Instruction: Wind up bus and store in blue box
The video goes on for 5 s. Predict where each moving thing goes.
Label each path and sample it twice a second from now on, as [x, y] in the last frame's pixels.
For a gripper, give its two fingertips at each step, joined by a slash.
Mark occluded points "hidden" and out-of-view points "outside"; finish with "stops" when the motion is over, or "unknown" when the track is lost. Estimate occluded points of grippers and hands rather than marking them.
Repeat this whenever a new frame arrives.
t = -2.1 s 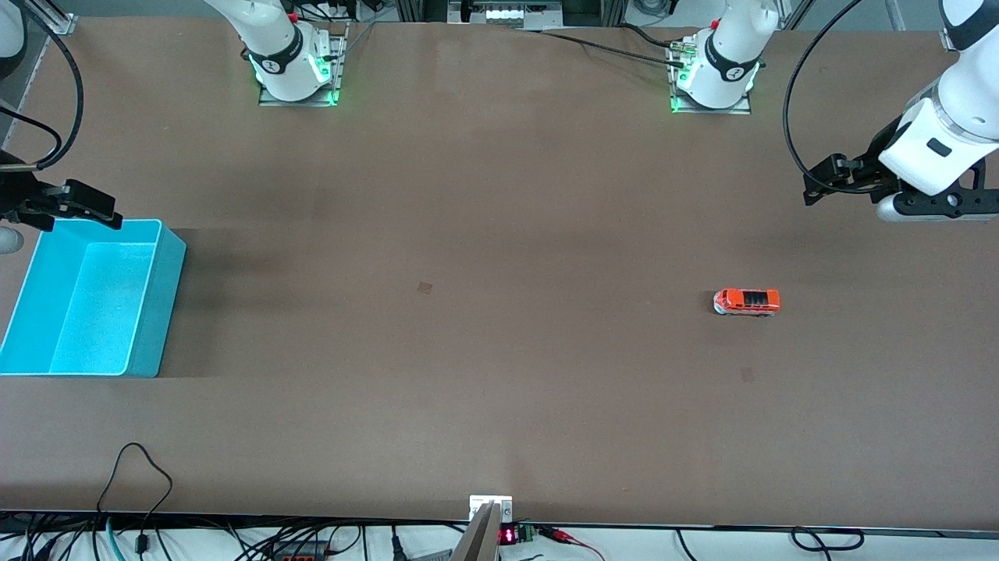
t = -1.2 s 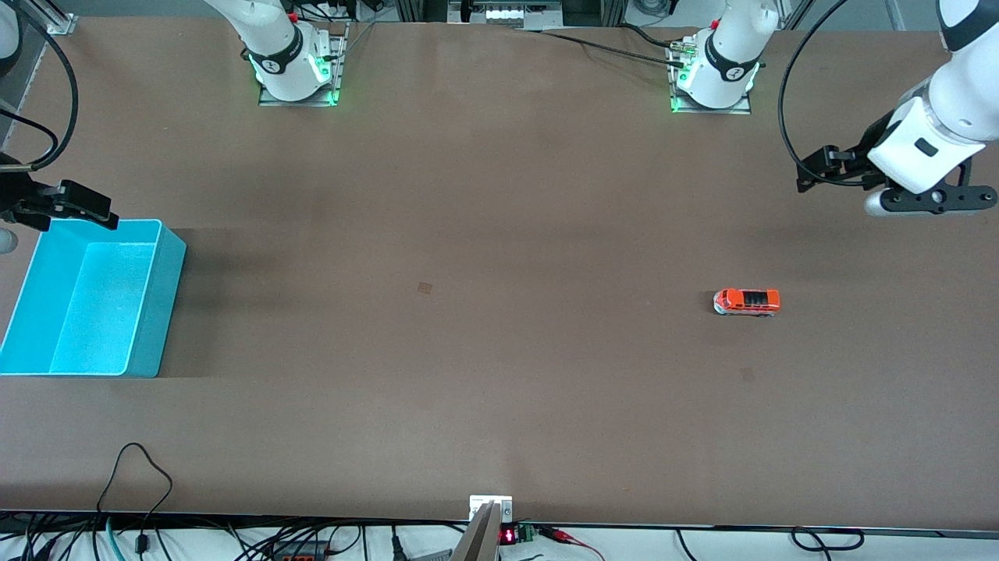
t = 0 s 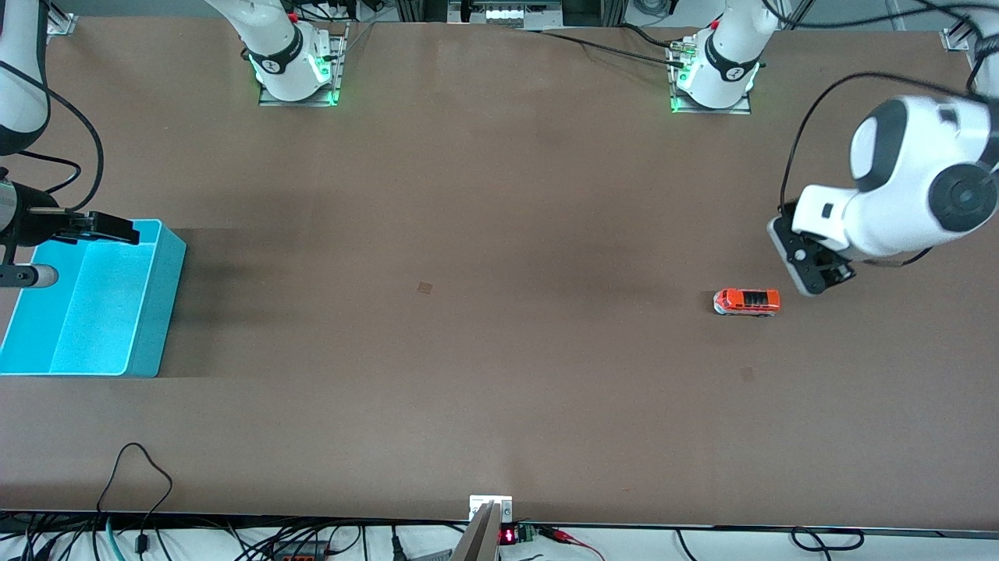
orange toy bus: [746, 302] [746, 302] [746, 302] [746, 302] [746, 302] [763, 302] [808, 302] [807, 302] [796, 302] [712, 301] [557, 298]
robot's left gripper: [780, 226]/[804, 270] [769, 274]/[777, 316] [756, 276]/[762, 316] [748, 281]/[752, 314] [746, 288]/[748, 309] [752, 288]/[755, 309] [810, 290]/[814, 310] [833, 290]/[838, 312] [837, 278]/[845, 318] [840, 249]/[850, 292] [866, 224]/[889, 269]

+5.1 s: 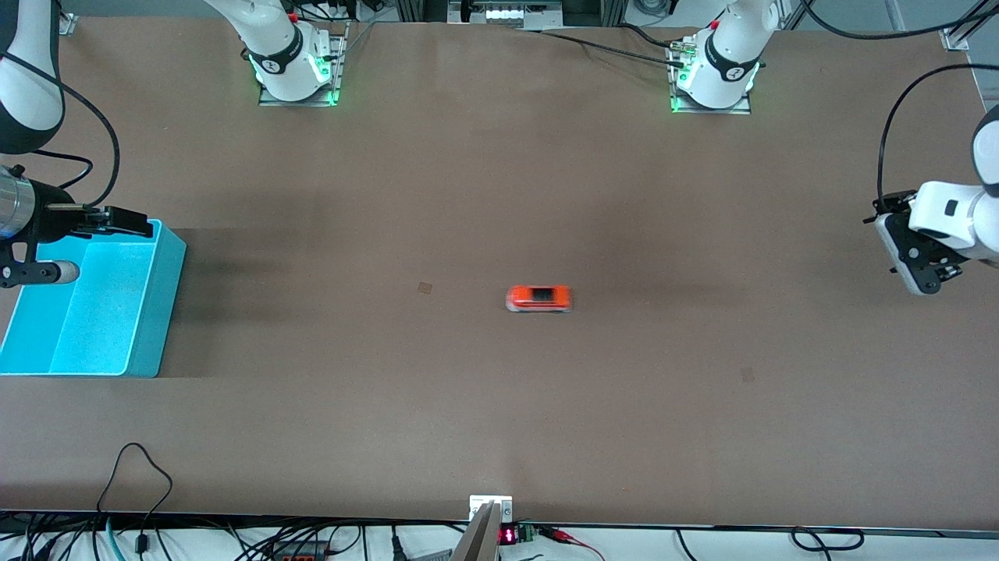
orange toy bus: [539, 298] [341, 296] [228, 295] [218, 295] [208, 295] stops
robot's left gripper: [869, 221]/[894, 265] [878, 196]/[927, 233] [847, 203]/[907, 221] [850, 216]/[912, 221] [831, 193]/[892, 195] [809, 188]/[871, 193] stops
robot's right gripper: [93, 233]/[148, 231] [93, 232]/[148, 231] [93, 232]/[148, 231] [93, 232]/[148, 231] [107, 219]/[159, 217] [118, 223]/[163, 214] [132, 253]/[170, 228] [150, 286]/[180, 249] [166, 297]/[191, 259] [169, 302]/[191, 264] [191, 308]/[211, 271]

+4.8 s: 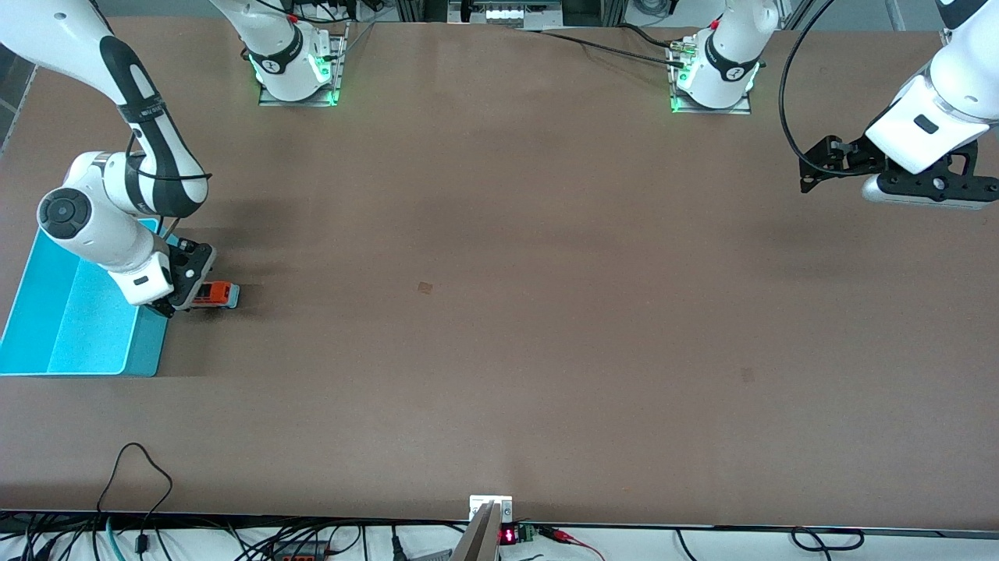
orange toy bus: [206, 295] [206, 295] [206, 295] [207, 296] [216, 303] [147, 282] [88, 271] [79, 282] [90, 281] [101, 281] [103, 282]
robot's right gripper: [184, 308]/[205, 270] [198, 311]/[218, 275] [200, 314]/[219, 278] [207, 309]/[219, 287] [213, 320]/[233, 301] [138, 292]/[166, 280] [69, 278]/[98, 273] [74, 294]/[101, 294] [82, 288]/[107, 290] [93, 287]/[119, 288] [75, 290]/[116, 292]

